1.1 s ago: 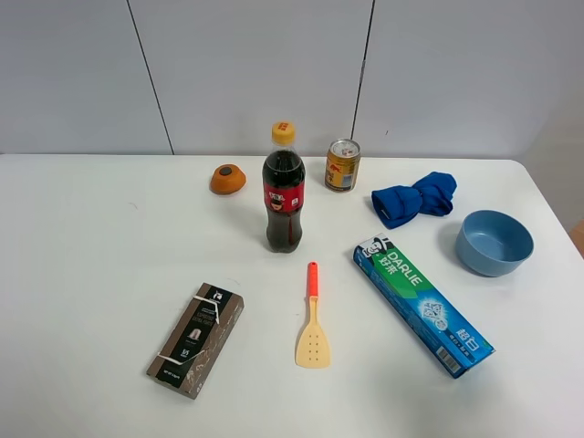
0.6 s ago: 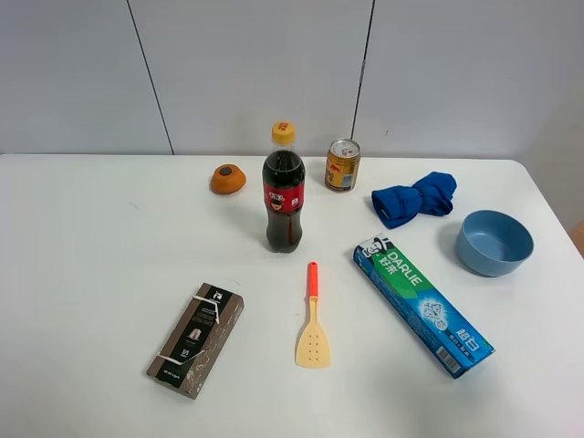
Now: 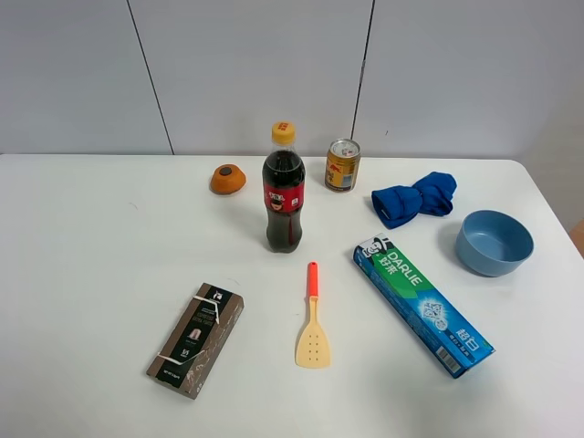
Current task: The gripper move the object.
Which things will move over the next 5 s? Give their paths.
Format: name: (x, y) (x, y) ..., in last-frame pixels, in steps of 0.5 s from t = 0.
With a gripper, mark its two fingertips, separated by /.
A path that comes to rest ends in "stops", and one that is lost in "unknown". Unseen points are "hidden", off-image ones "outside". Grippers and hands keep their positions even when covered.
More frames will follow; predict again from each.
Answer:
rolled blue cloth: (413, 199) (413, 199) (413, 199) (413, 199) (413, 199) (413, 199) (413, 199) (413, 199) (410, 196) (413, 161) (393, 151)
black robot gripper: outside outside (457, 125)/(531, 157) (422, 149)/(478, 188) (403, 152)/(448, 194) (395, 162)/(434, 204) (391, 183)/(427, 225) (387, 177)/(416, 217) (393, 189)/(403, 206) (403, 153)/(413, 170) (394, 160)/(386, 172)

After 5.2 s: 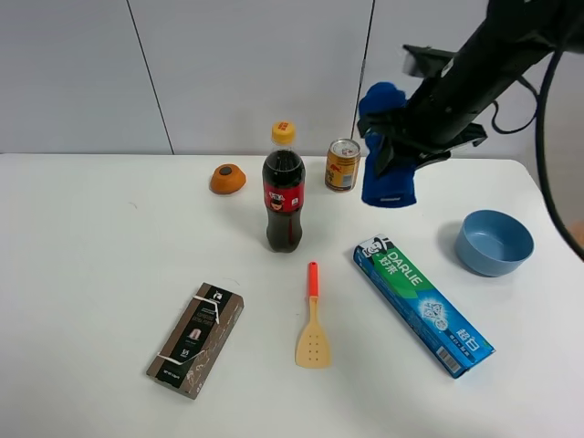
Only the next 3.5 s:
rolled blue cloth: (387, 148) (340, 236) (372, 299) (377, 321) stops
black robot gripper: (391, 162)/(378, 172) (356, 248)/(342, 261) (388, 307)/(372, 321) (397, 315)/(366, 340) (375, 259)/(349, 269) outside outside outside

